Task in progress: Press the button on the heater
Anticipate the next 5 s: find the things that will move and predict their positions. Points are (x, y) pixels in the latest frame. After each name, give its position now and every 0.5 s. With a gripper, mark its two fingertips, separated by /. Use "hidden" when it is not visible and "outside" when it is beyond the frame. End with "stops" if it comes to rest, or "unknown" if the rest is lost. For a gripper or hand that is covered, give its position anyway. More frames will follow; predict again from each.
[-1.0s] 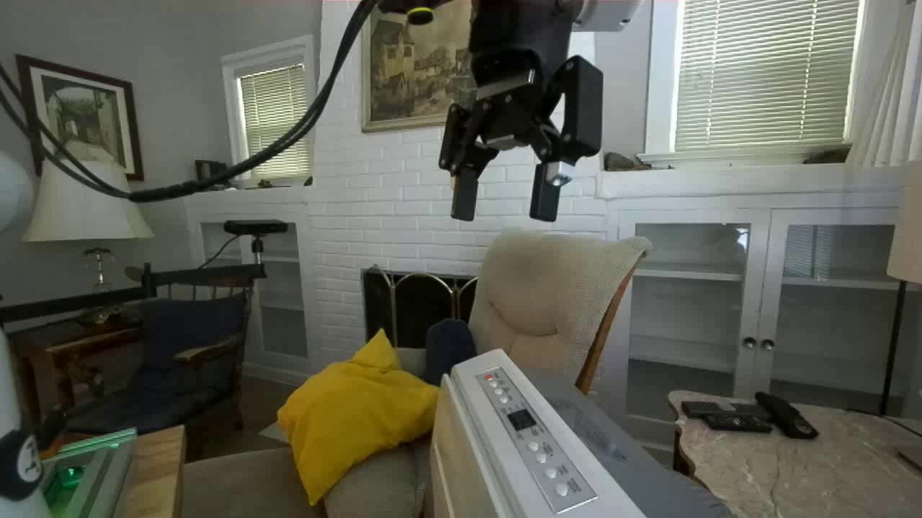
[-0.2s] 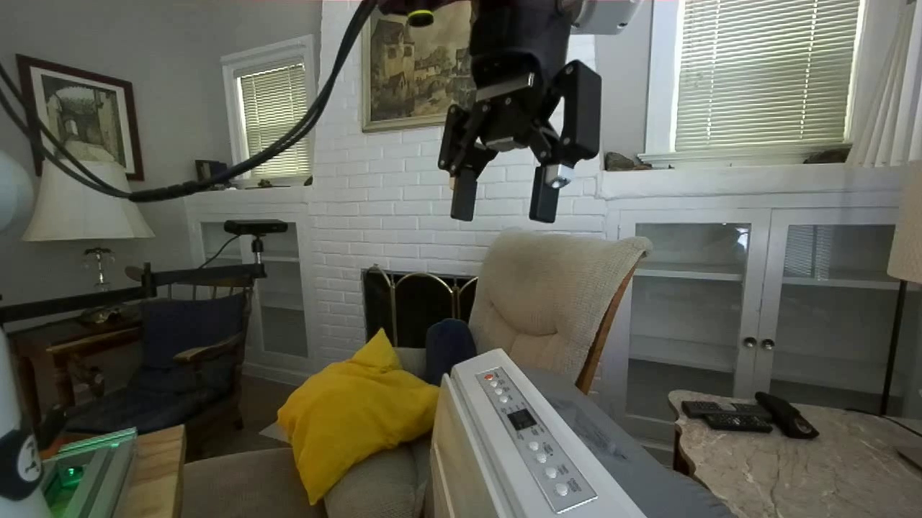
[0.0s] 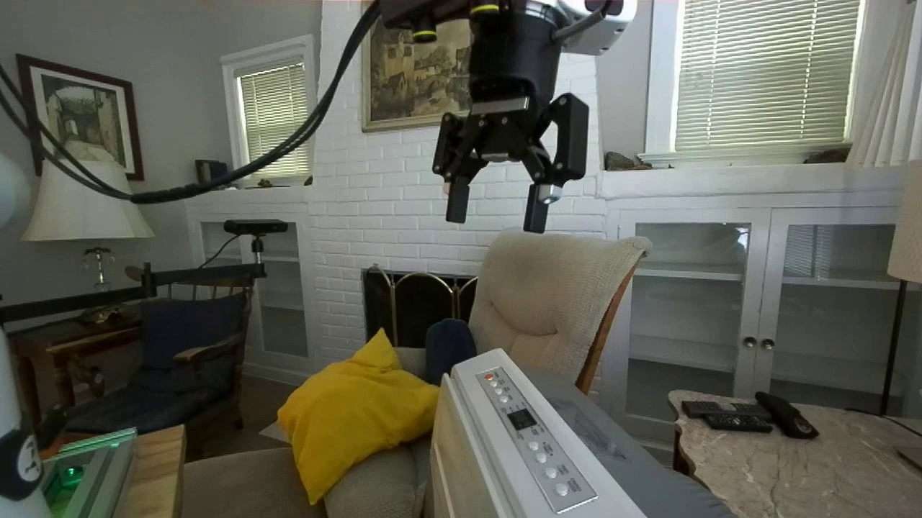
gripper: (533, 232)/(460, 225) (526, 247)/(455, 233) (526, 265)/(459, 259) (527, 289)/(466, 290) (527, 291)/(467, 292) (505, 313)/(466, 312) (489, 327)/(481, 327) (483, 342)/(483, 342) (490, 360)/(489, 360) (490, 368)/(489, 368) (488, 368)/(487, 368)

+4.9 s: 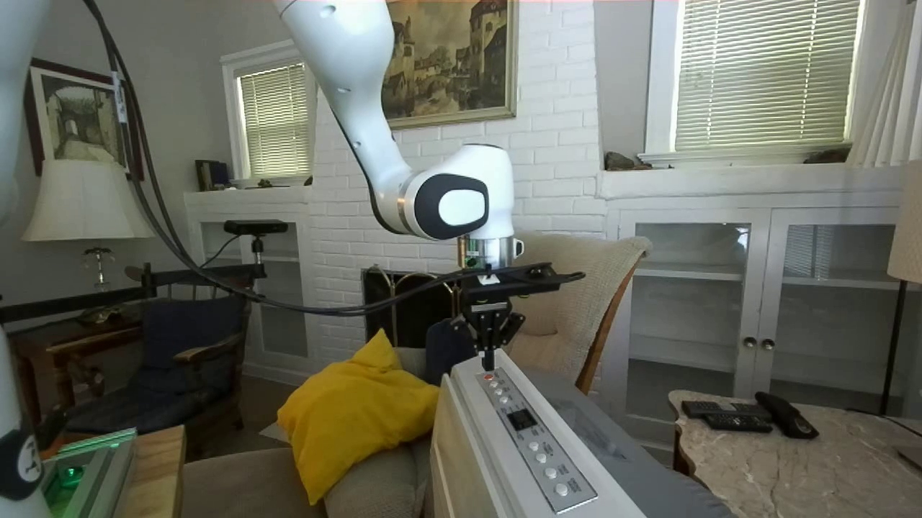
gripper: (488, 368)/(487, 368) (487, 372)/(486, 372) (488, 373)/(488, 373) (491, 375)/(491, 375) (490, 378)/(490, 378) (488, 373)/(487, 373) (485, 331)/(457, 330) (509, 290)/(452, 282) (513, 268)/(458, 261) stops

